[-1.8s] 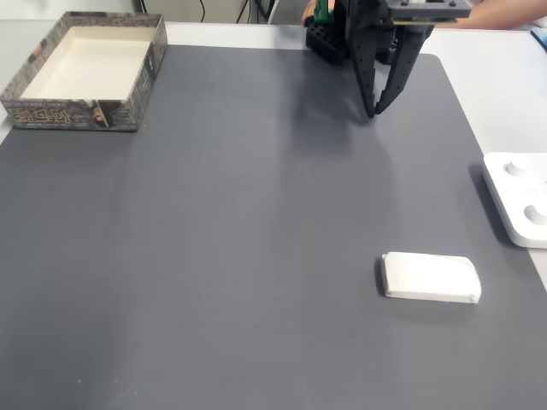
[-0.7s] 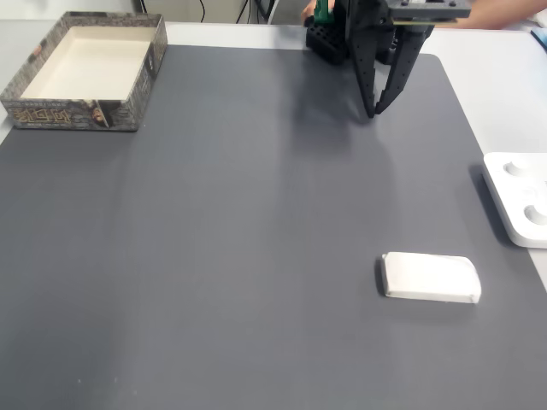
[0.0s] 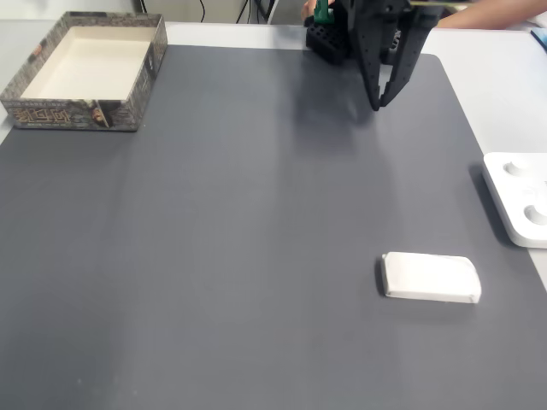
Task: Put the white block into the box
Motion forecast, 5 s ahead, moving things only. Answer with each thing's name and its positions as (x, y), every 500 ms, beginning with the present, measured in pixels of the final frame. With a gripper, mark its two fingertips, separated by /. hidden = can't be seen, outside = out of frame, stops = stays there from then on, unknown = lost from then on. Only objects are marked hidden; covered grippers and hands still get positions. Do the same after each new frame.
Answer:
black gripper: (376, 109)/(382, 106) (383, 109)/(391, 105) (395, 97)/(403, 92) (406, 85)/(415, 80) (412, 79)/(421, 74) (416, 85)/(426, 80) (423, 110)/(433, 105) (436, 146)/(447, 140) (449, 190)/(461, 185) (454, 224)/(467, 219) (452, 248)/(466, 243)

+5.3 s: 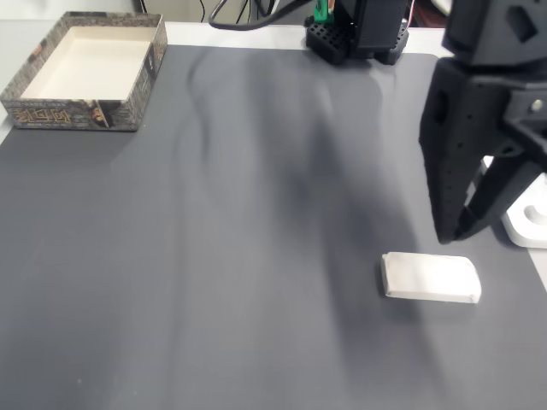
black gripper: (444, 243)/(458, 238) (442, 255)/(456, 250) (440, 260)/(455, 255) (440, 254)/(453, 250) (443, 251)/(450, 245) (445, 249)/(447, 241) (443, 251)/(443, 242) (436, 242)/(436, 232) (441, 247)/(440, 236) (445, 251)/(444, 241) (444, 257)/(444, 246)

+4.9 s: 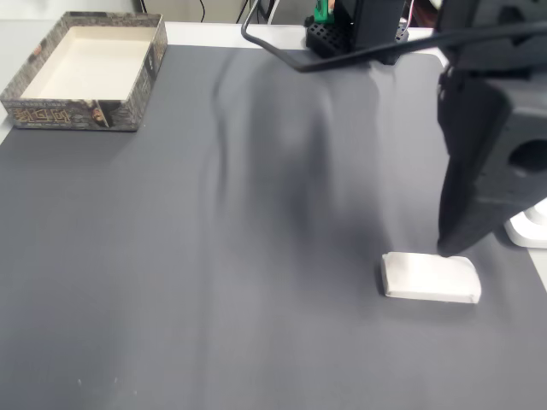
black gripper: (444, 255)/(444, 244) (442, 262)/(442, 251) (434, 271)/(435, 257) (438, 273)/(432, 227) (445, 289)/(435, 226) (447, 292)/(437, 226) (444, 302)/(436, 242) (440, 295)/(432, 225) (440, 295)/(431, 214) (439, 296)/(430, 220) (437, 301)/(428, 227)

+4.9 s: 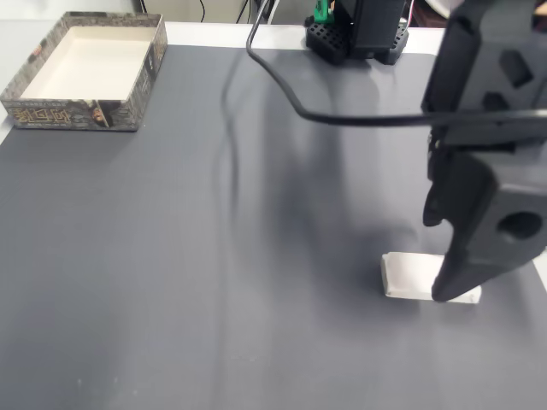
white block: (431, 277) (431, 277) (431, 278) (431, 280) (431, 283) (432, 284) (427, 266) (417, 220) (386, 167) (271, 84) (156, 2)
black gripper: (438, 300)/(429, 225) (434, 304)/(426, 232) (432, 305)/(426, 241) (432, 303)/(427, 252) (432, 301)/(429, 259) (432, 300)/(429, 260) (425, 279)/(429, 242) (408, 228)/(427, 197) (395, 187)/(425, 161) outside outside

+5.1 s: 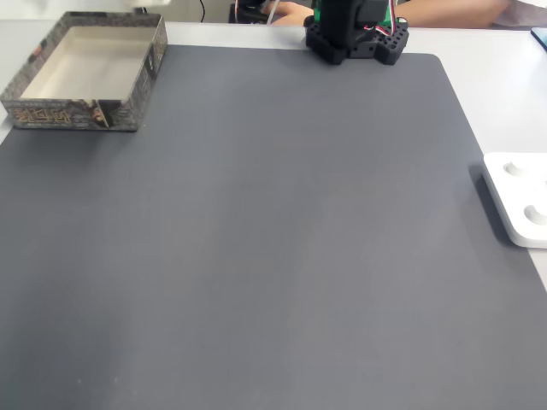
white block: (147, 1) (93, 9) (80, 36) (84, 42) (88, 49) (89, 57) (74, 74) stops
black gripper: outside (79, 0)/(115, 4) (64, 26)/(99, 32) (68, 34)/(103, 39) (71, 42)/(107, 46) (71, 48)/(112, 52) (52, 44)/(119, 49) (143, 55)/(187, 57) (234, 66)/(256, 65) (299, 76)/(311, 74) (346, 86)/(357, 83)

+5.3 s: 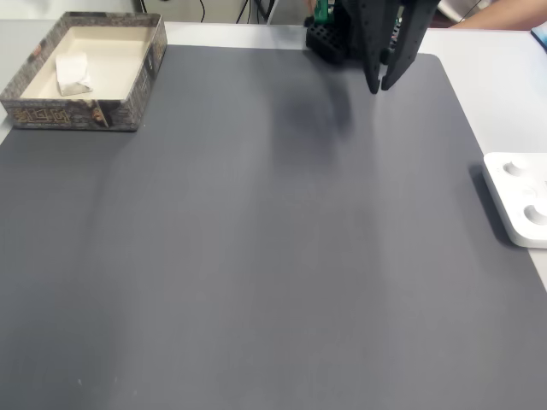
black gripper: (374, 92)/(385, 89) (366, 102)/(376, 99) (359, 111)/(368, 109) (357, 116)/(367, 114) stops

